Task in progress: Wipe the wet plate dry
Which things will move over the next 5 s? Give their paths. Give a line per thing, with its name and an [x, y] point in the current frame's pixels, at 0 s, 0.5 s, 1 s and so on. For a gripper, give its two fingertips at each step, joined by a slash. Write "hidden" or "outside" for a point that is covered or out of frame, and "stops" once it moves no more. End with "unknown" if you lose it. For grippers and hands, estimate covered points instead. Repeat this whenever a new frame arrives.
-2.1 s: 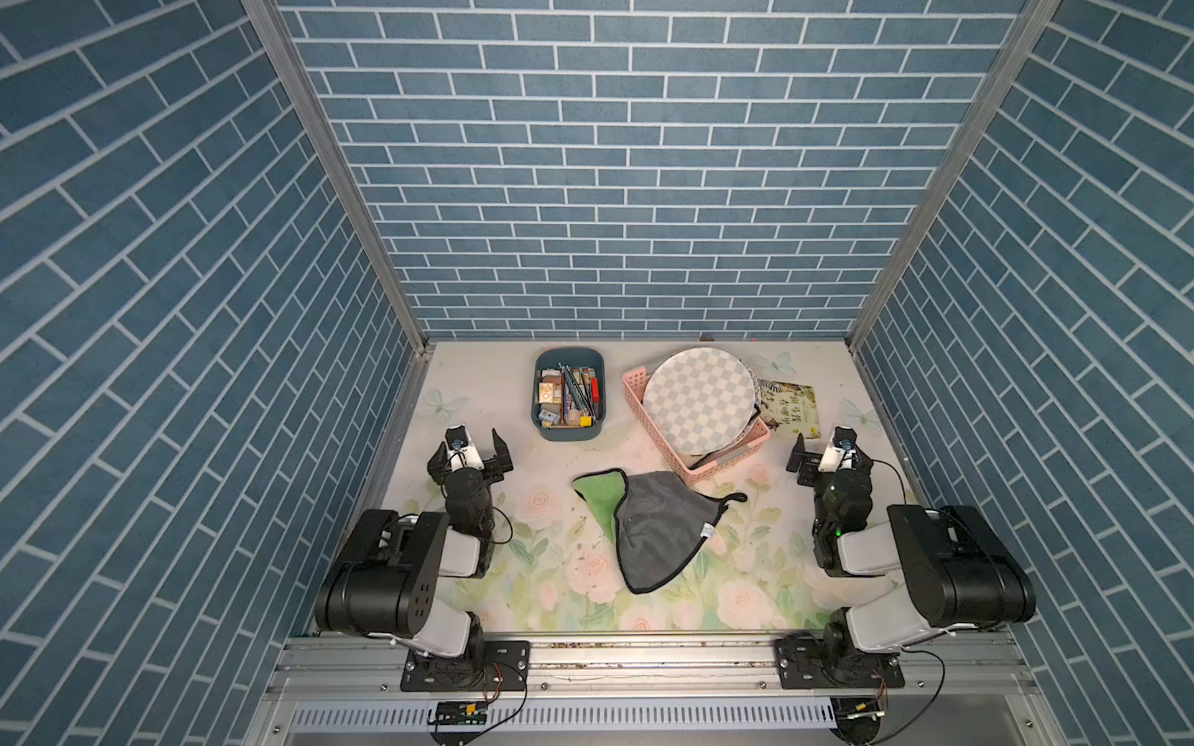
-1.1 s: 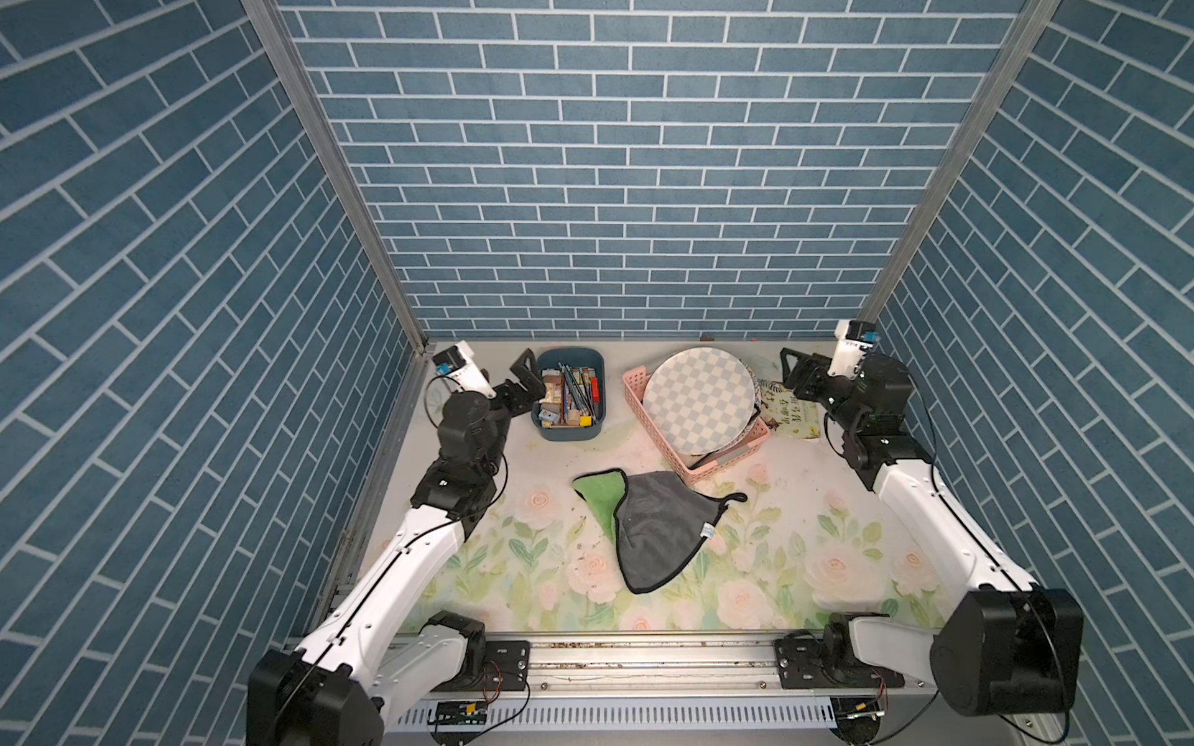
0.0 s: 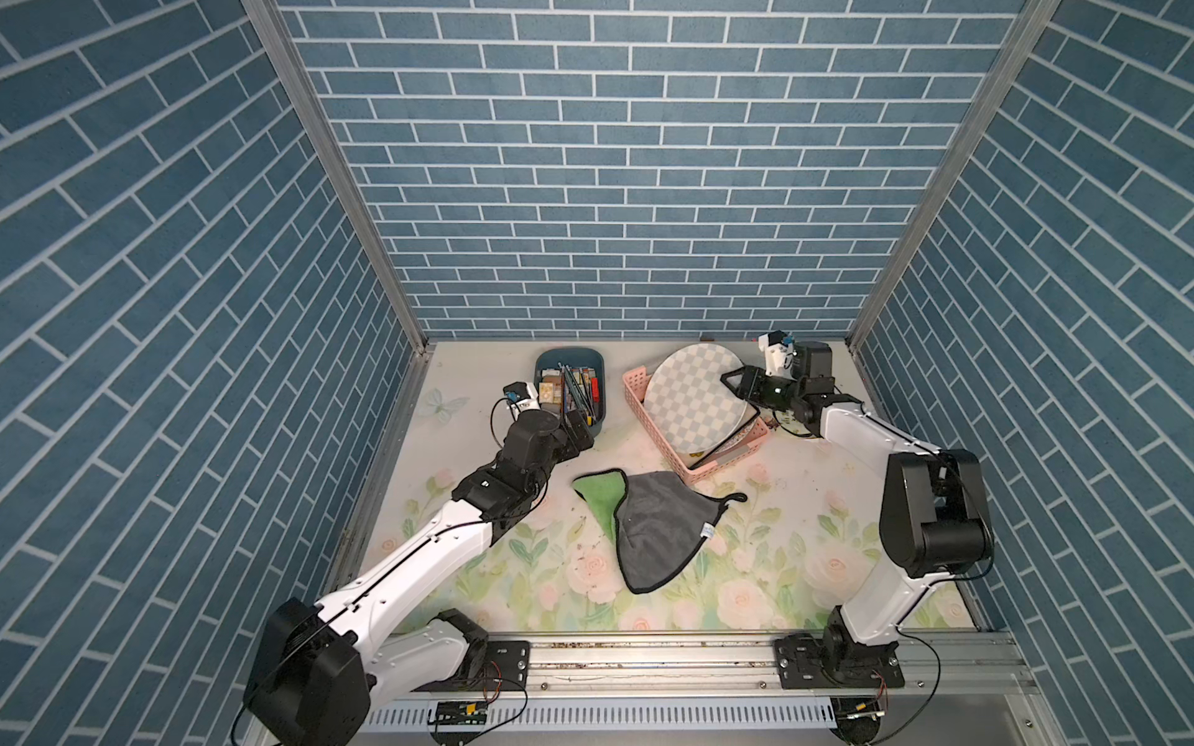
round checkered plate: [698, 397] [701, 379] [741, 344] [729, 358] [700, 366] [662, 366] [646, 370] [632, 369] [632, 356] [636, 371] [630, 374]
gray and green cloth: [651, 522] [651, 522] [655, 521] [641, 475] [604, 379] [638, 395] [587, 373] [548, 350] [566, 341] [628, 361] [651, 342]
left gripper: [554, 401]/[575, 397] [612, 461]/[638, 463] [667, 493]/[685, 504] [659, 451]/[667, 456] [597, 362]/[604, 366] [636, 392]/[642, 397] [584, 359]/[591, 364] [545, 329]/[552, 333] [567, 319]/[574, 323] [632, 349]/[638, 355] [661, 330]/[666, 335]
right gripper: [722, 377]/[731, 386] [728, 373]/[735, 380] [770, 348]/[778, 357] [760, 362]/[767, 371] [735, 371]/[741, 379] [698, 373]/[703, 380] [681, 375]/[687, 383] [668, 373]/[674, 381] [670, 363]/[675, 370] [674, 376]/[679, 383] [670, 377]/[675, 385]

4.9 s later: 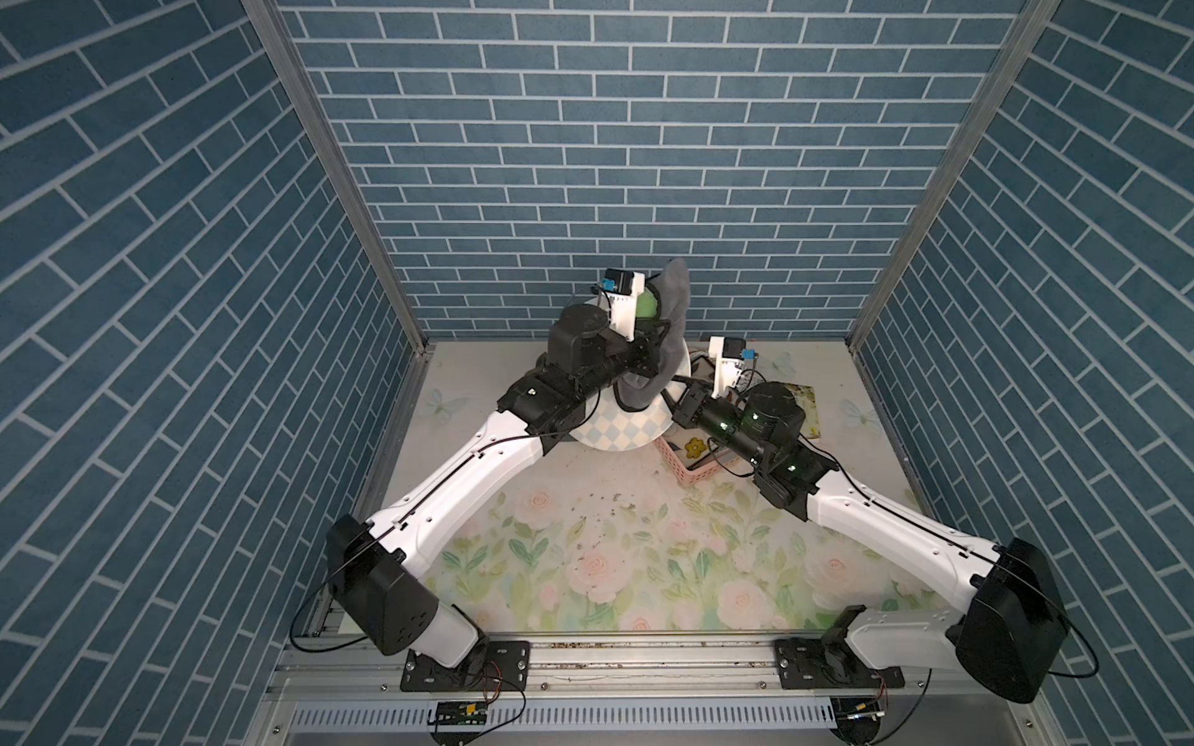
round checkered plate: [619, 379] [674, 356] [675, 352] [636, 377] [674, 364] [752, 289] [717, 280] [721, 237] [647, 316] [647, 304] [725, 257]
gray and green cloth: [653, 336] [645, 369] [618, 356] [632, 330] [619, 356] [580, 310] [625, 273] [655, 284] [656, 221] [654, 254] [642, 335]
left gripper: [662, 323]/[668, 328] [655, 360]/[660, 364] [618, 343]/[623, 349] [638, 313]/[644, 319] [622, 345]/[627, 350] [567, 280]/[573, 283] [610, 242]/[616, 248] [648, 259]/[654, 264] [644, 200]/[651, 206] [645, 230]/[653, 236] [638, 301]/[644, 307]
right gripper: [660, 380]/[666, 388] [707, 364]/[713, 371] [707, 364]/[713, 371] [675, 382]/[681, 390] [707, 374]/[712, 382] [793, 323]/[798, 330] [762, 312]/[768, 319] [768, 275]/[773, 284] [707, 336]/[712, 343] [706, 326]/[711, 333] [771, 291]/[776, 301]

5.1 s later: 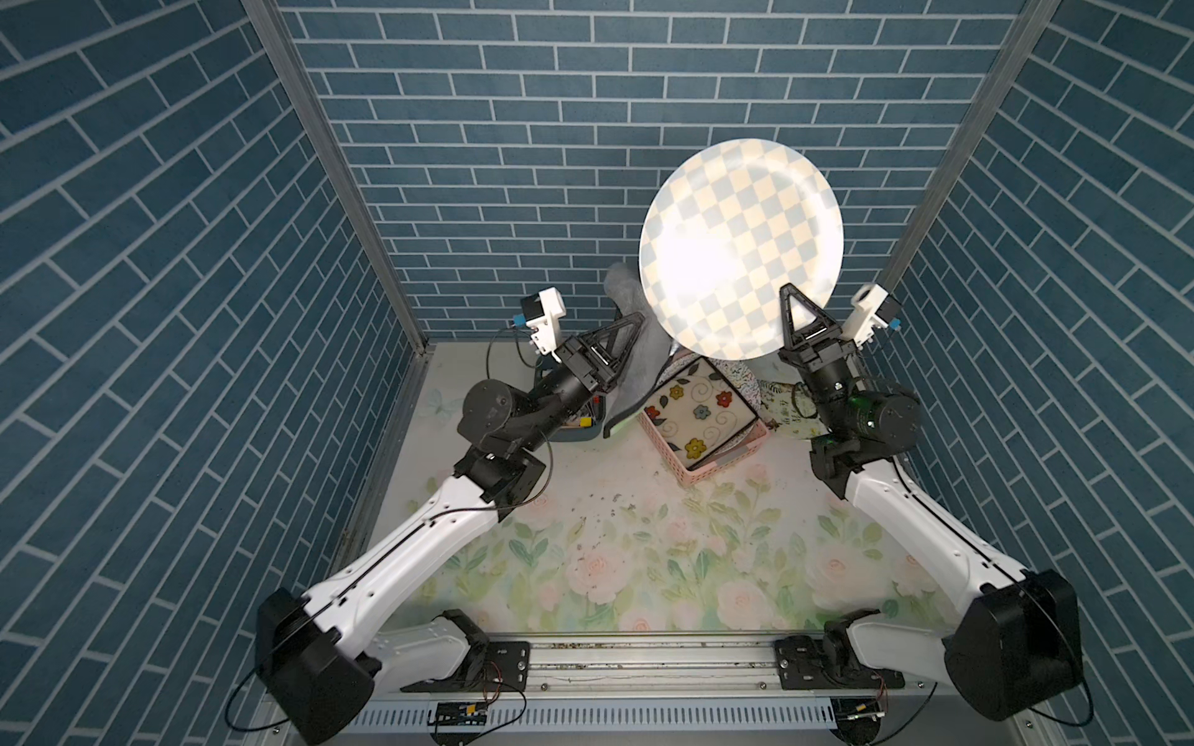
round checkered plate: [741, 248] [689, 297] [640, 339] [636, 354] [634, 375] [646, 363] [679, 344] [666, 343] [717, 287] [660, 287] [694, 302]
gray and green cloth: [640, 349] [609, 315] [606, 298] [629, 310] [653, 313] [658, 337] [638, 353] [651, 327] [604, 295] [639, 300] [634, 326]
left gripper: [636, 313]/[642, 319] [619, 281]/[627, 287] [614, 274]/[621, 280] [636, 287]/[644, 293] [664, 289]/[672, 295] [669, 320]/[676, 326] [645, 342]/[651, 347] [664, 310]/[670, 316] [596, 266]/[602, 272] [633, 276]/[639, 281] [627, 298]/[633, 303]
right gripper: [784, 285]/[789, 295] [727, 318]/[733, 327] [681, 351]/[687, 358] [674, 364]/[679, 371] [672, 379]/[677, 386] [688, 375]/[693, 383] [715, 356]/[720, 363] [704, 351]/[710, 358] [770, 315]/[775, 322] [718, 307]/[724, 314] [739, 323]/[745, 332]

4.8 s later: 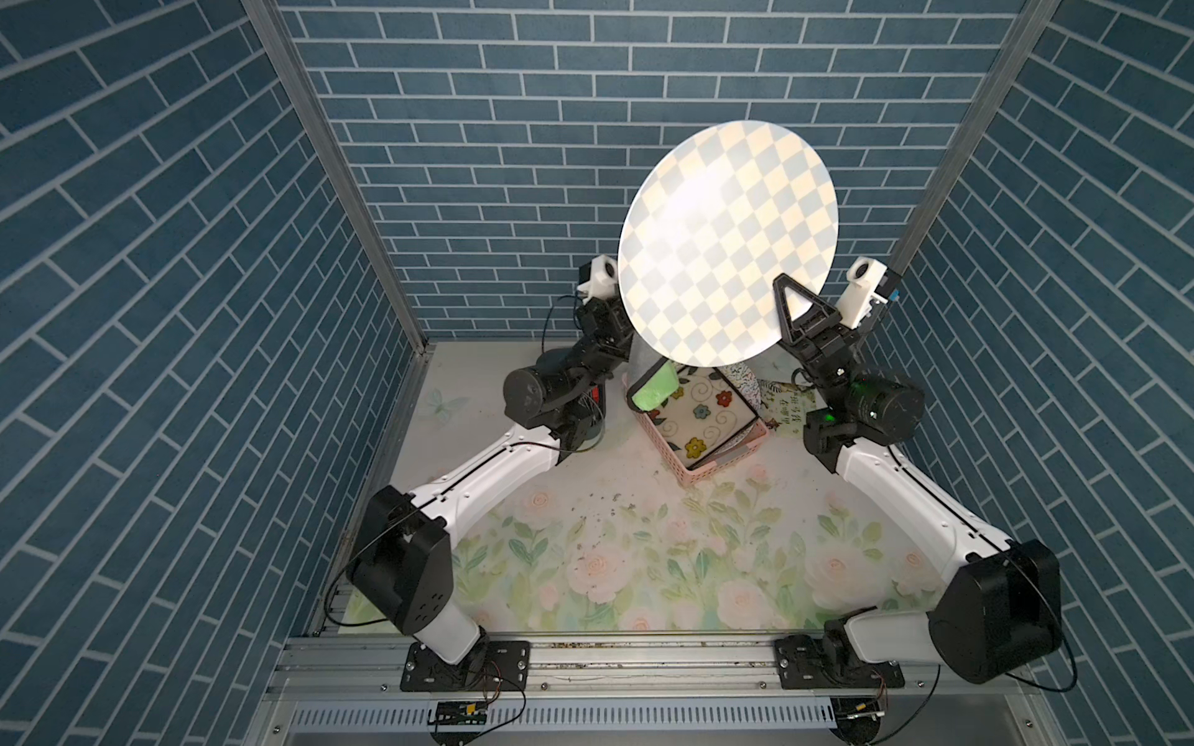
round checkered plate: [728, 242] [642, 391] [582, 496] [572, 512] stops
gray and green cloth: [662, 308] [592, 352] [548, 383] [553, 383] [579, 404] [602, 425] [602, 427] [608, 426] [625, 410] [644, 402] [623, 383]
square floral plate: [698, 412] [698, 412] [698, 412] [698, 412] [698, 412] [698, 412] [690, 411] [685, 409] [672, 388] [667, 374] [651, 373]
round multicolored speckled plate: [707, 403] [707, 403] [707, 403] [707, 403] [707, 403] [707, 403] [698, 402] [686, 405] stops
left gripper: [653, 282]/[659, 287] [588, 322]/[594, 328] [549, 350]/[555, 356] [558, 352]/[563, 358] [588, 378]/[592, 384] [614, 403]/[618, 409] [615, 405]/[619, 410] [621, 402]/[625, 408] [640, 393]/[643, 398] [656, 386]/[660, 391] [631, 365]/[636, 371]
right gripper: [778, 276]/[784, 285] [682, 395]/[686, 403] [614, 478]/[617, 486] [605, 497]/[610, 509] [659, 437]/[669, 453] [710, 382]/[721, 396] [712, 399]/[720, 407] [714, 407]/[720, 413] [701, 397]/[706, 404] [693, 389]/[699, 396] [680, 388]/[686, 395]

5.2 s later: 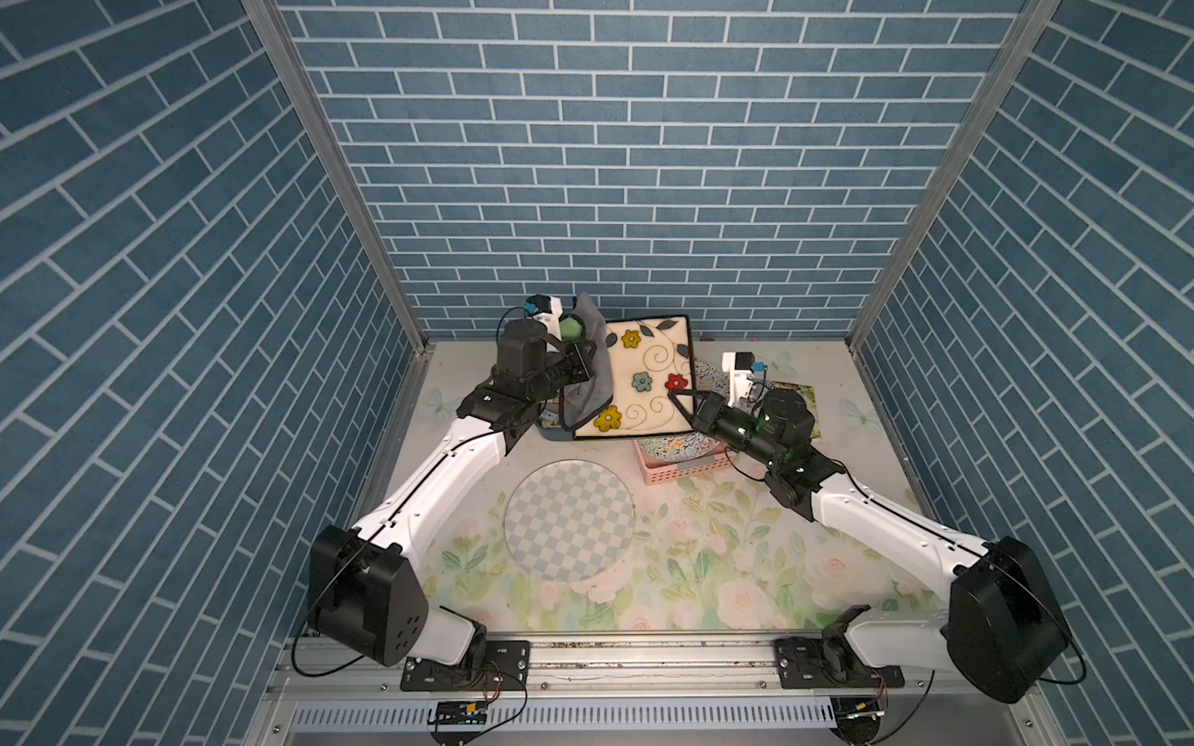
gray and green cloth: [584, 364] [601, 358] [655, 367] [597, 370] [556, 358] [593, 325] [614, 326] [602, 305] [597, 335] [588, 357] [569, 355]
square floral plate: [632, 379] [632, 380] [634, 390] [642, 381] [677, 344] [658, 302] [623, 301] [609, 338] [651, 297] [665, 293] [652, 331]
left gripper: [590, 345]/[595, 351] [612, 341]/[618, 347] [668, 356]/[674, 362] [603, 352]/[609, 357] [553, 328]/[559, 333] [585, 291]/[591, 297] [604, 300]/[610, 306] [594, 282]/[599, 287] [592, 307]/[597, 312] [583, 327]/[588, 332] [575, 325]/[581, 330]
right gripper: [668, 392]/[674, 399] [668, 394]/[674, 401] [672, 401]/[677, 408] [677, 397]/[683, 405] [713, 370]/[718, 378] [698, 336]/[704, 343] [675, 318]/[681, 326] [661, 351]/[666, 358] [694, 323]/[700, 330] [705, 323]/[710, 330] [693, 356]/[699, 363]

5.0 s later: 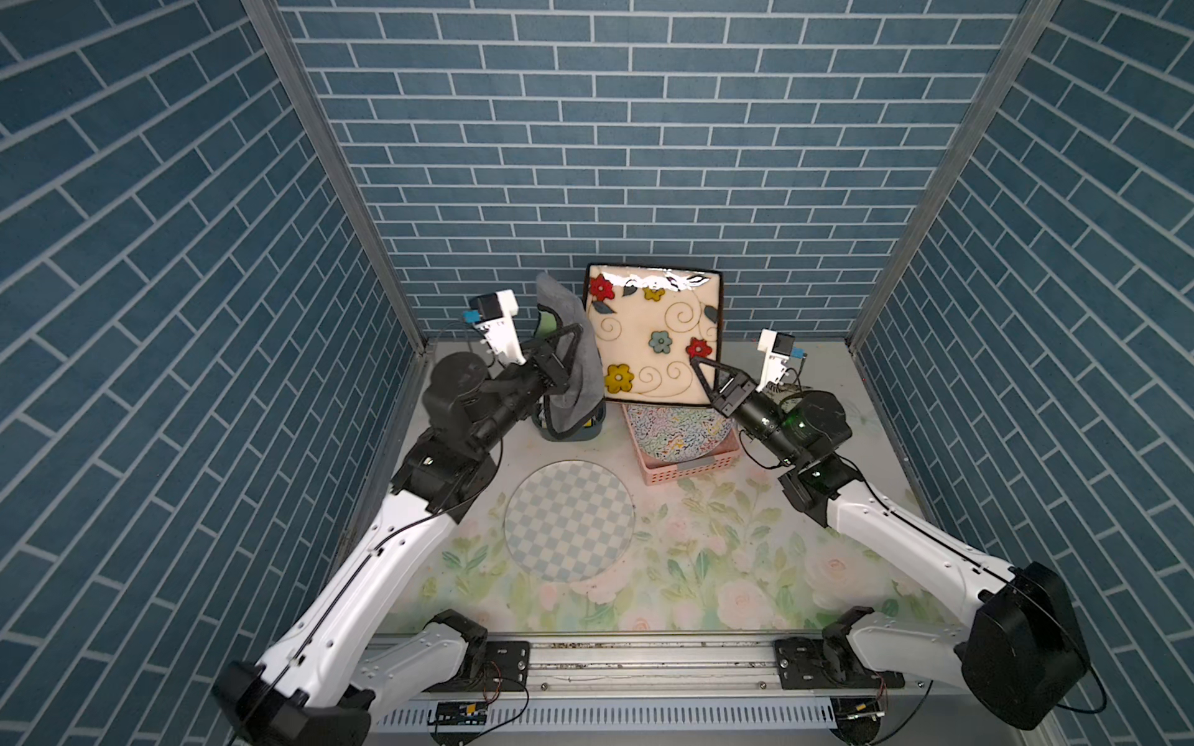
gray and green cloth: [567, 354] [619, 375] [575, 365] [569, 321] [603, 323] [627, 347] [601, 358] [522, 339] [524, 371] [534, 376] [539, 379]
square floral plate: [651, 334] [595, 377] [658, 326] [713, 278] [671, 300] [673, 288] [667, 301] [669, 380] [584, 515] [578, 513] [573, 513]
left gripper: [575, 325]/[580, 330] [629, 358]/[634, 364] [580, 342]/[586, 347] [563, 291]/[569, 297] [593, 291]/[599, 297] [616, 318]/[621, 324] [591, 326]/[597, 331] [527, 302]/[534, 307] [534, 338]/[541, 343] [544, 341]/[551, 347] [549, 343]/[556, 349]
right gripper: [692, 358]/[698, 366] [644, 388]/[649, 395] [694, 349]/[700, 356] [750, 317]/[756, 325] [713, 326]/[718, 333] [714, 310]/[719, 317] [707, 323]/[713, 330] [707, 397]/[712, 404] [619, 498]/[623, 505] [616, 504]/[619, 512] [612, 504]/[618, 520]

